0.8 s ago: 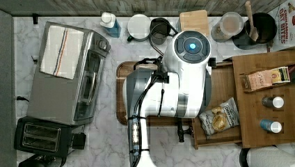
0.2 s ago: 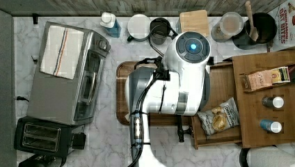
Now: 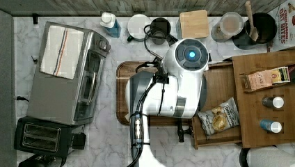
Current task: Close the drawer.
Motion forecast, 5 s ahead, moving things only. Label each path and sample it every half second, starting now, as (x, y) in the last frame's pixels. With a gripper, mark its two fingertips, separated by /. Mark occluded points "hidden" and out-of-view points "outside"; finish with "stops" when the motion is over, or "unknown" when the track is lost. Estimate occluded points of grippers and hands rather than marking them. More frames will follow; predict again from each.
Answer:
wooden drawer with black handle: (212, 105) (212, 105) (212, 105) (212, 105) (212, 105) (212, 105) (212, 105) (225, 104) (247, 101) (256, 100) (256, 100)
bag of potato chips: (219, 119) (219, 119) (219, 119) (219, 119) (219, 119) (219, 119) (219, 119) (231, 117) hidden hidden hidden
gripper: (169, 74)/(165, 72) (165, 88)/(161, 86) (165, 97)/(162, 96) (166, 99)/(163, 100) (164, 102)/(160, 102) (166, 107)/(162, 107) (171, 107)/(168, 108) (186, 105)/(183, 106) (212, 103)/(208, 103) (221, 101)/(217, 101) (221, 99)/(217, 99)

